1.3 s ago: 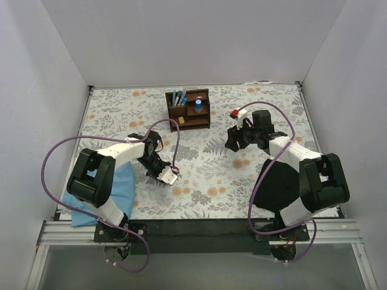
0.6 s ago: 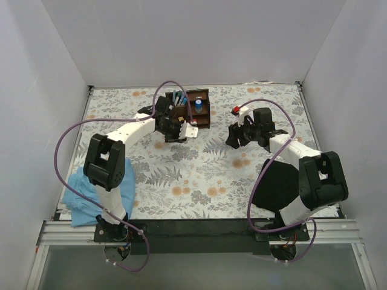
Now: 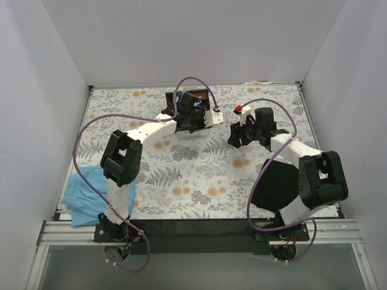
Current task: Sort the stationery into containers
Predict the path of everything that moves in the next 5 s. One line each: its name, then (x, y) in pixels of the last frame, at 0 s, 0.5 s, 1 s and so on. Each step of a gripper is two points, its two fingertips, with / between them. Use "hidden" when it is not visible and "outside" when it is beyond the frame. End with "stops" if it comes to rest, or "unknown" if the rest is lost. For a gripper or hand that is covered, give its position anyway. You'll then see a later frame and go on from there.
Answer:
small white eraser: hidden hidden hidden hidden (198, 174) (198, 174) (198, 174) (197, 174) (195, 173) (191, 160) (190, 134)
robot's left gripper: (202, 124)/(203, 128) (201, 119)/(202, 124) (197, 127)/(198, 131) (199, 143)/(199, 148) (202, 167)/(198, 174) (182, 136)/(184, 154) (153, 135)/(165, 142) (145, 137)/(158, 143) (142, 140)/(155, 145) stops
robot's right gripper: (228, 141)/(236, 136) (228, 142)/(236, 136) (228, 143)/(235, 138) (226, 153)/(230, 146) (214, 170)/(215, 162) (206, 170)/(211, 162) (203, 172)/(209, 168) (199, 176)/(205, 172) (198, 177)/(204, 174) (198, 174)/(198, 174) (197, 133)/(197, 133)

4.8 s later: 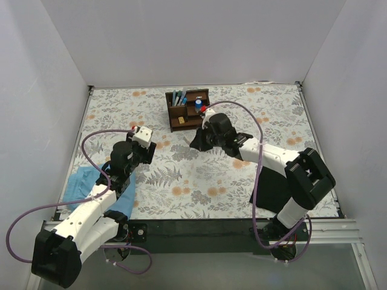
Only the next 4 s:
small white eraser: (187, 141) (194, 122) (195, 121) (194, 121) (192, 118) (192, 118) (191, 118) hidden hidden
robot's right gripper: (192, 144)/(192, 144) (197, 126)/(197, 126) (197, 125)/(197, 125) (197, 126)/(197, 126) (195, 122)/(195, 122) (195, 123)/(195, 123) (193, 120)/(193, 120) (192, 117)/(193, 117) (188, 117)/(198, 120)

